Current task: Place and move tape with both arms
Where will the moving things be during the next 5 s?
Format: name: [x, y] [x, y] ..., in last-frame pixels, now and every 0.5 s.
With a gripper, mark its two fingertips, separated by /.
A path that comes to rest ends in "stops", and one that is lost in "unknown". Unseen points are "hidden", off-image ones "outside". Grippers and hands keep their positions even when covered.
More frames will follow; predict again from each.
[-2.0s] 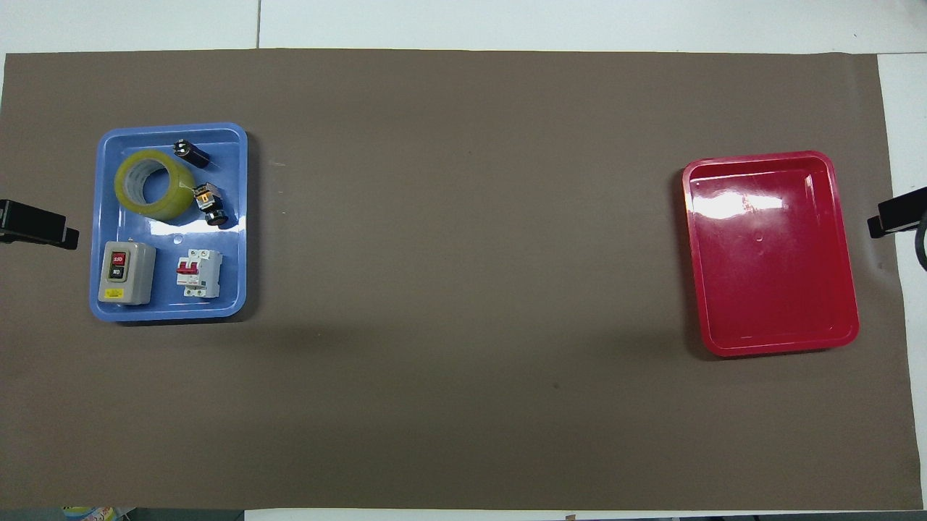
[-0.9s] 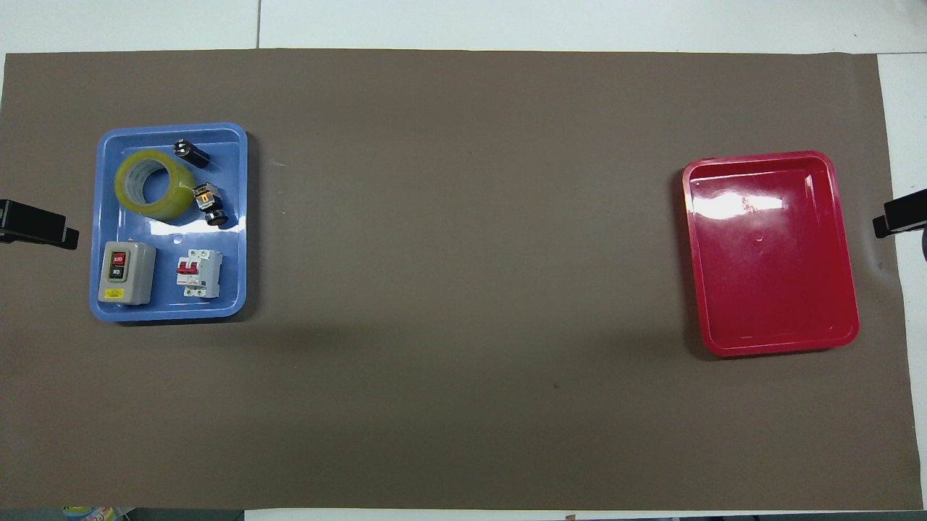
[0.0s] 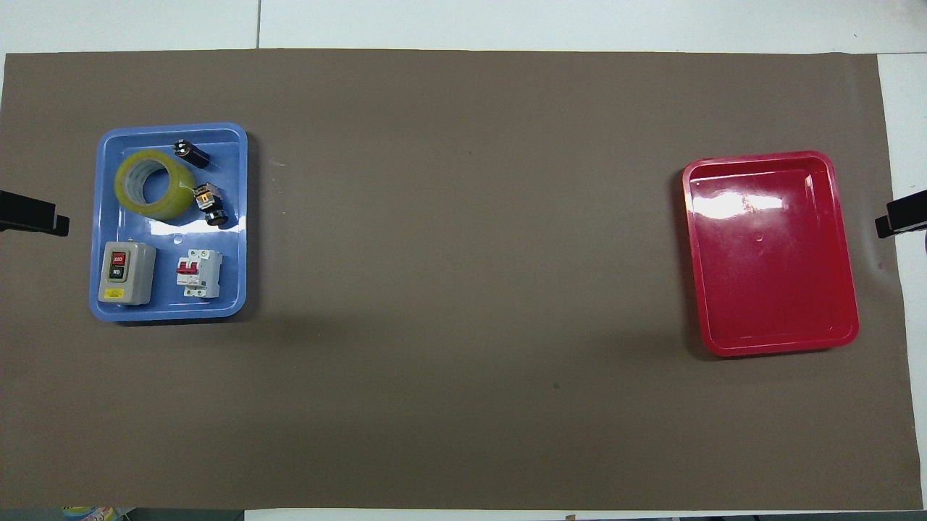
yellow tape roll: [154, 185] [154, 185] [154, 185] [154, 185] [154, 186] [124, 178] [252, 178] [410, 220] [449, 243] [459, 250] [459, 250]
left gripper: [70, 220]/[67, 234] [98, 189]/[96, 200] [147, 174]/[147, 185] [161, 175]/[160, 189] [148, 177]/[146, 192] [110, 169]/[111, 186] [246, 168]/[246, 188] [419, 208]/[414, 224] [467, 238]/[458, 255] [454, 221]/[452, 236] [335, 185]/[337, 202]
right gripper: [876, 220]/[879, 237] [878, 220]/[881, 237] [876, 220]/[879, 237] [876, 220]/[879, 237] [875, 220]/[879, 237] [871, 220]/[875, 237] [867, 227]/[871, 243] [865, 233]/[869, 250] [816, 246]/[819, 262] [755, 245]/[758, 262] [609, 228]/[611, 246]

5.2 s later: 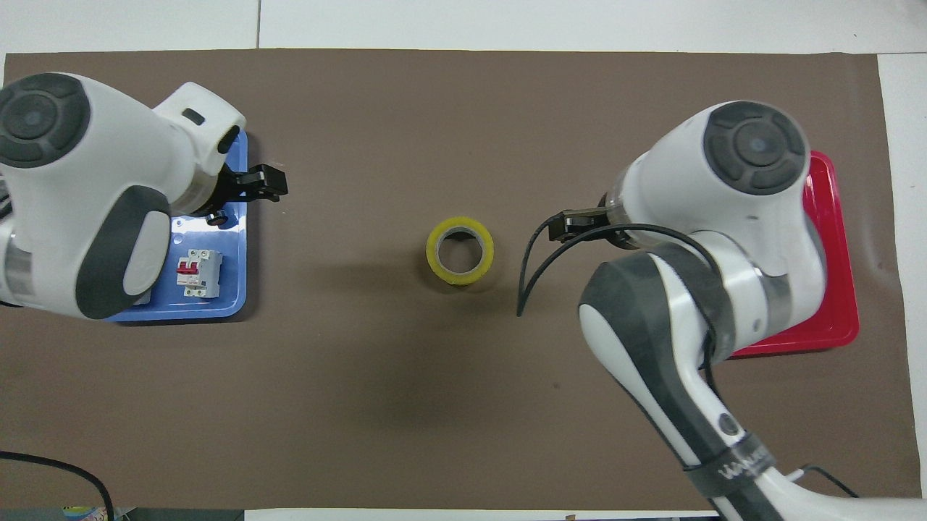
yellow tape roll: [459, 250] [459, 250] [459, 250] [459, 250] [459, 250] [468, 250] [596, 212] [690, 216] [763, 236] [775, 254] [775, 259]
left gripper: [284, 175]/[285, 192] [117, 180]/[122, 204] [63, 213]/[63, 229] [76, 222]/[73, 237] stops
right gripper: [549, 221]/[550, 239] [463, 232]/[466, 248] [449, 240]/[452, 259] [450, 241]/[453, 259] [450, 243]/[453, 258] [458, 239]/[461, 254] [602, 186]/[605, 204] [705, 192]/[708, 209] [785, 220]/[788, 234] [798, 240]/[800, 253] [809, 231]/[812, 245]

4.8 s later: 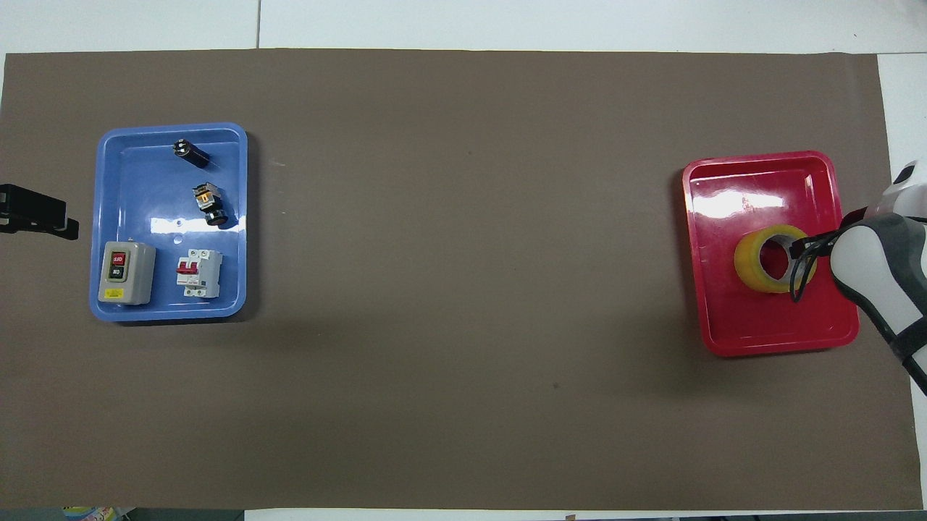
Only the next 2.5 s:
right gripper: [791, 243]/[794, 258] [838, 211]/[841, 224] [882, 205]/[887, 220] [894, 227]/[899, 243] stops

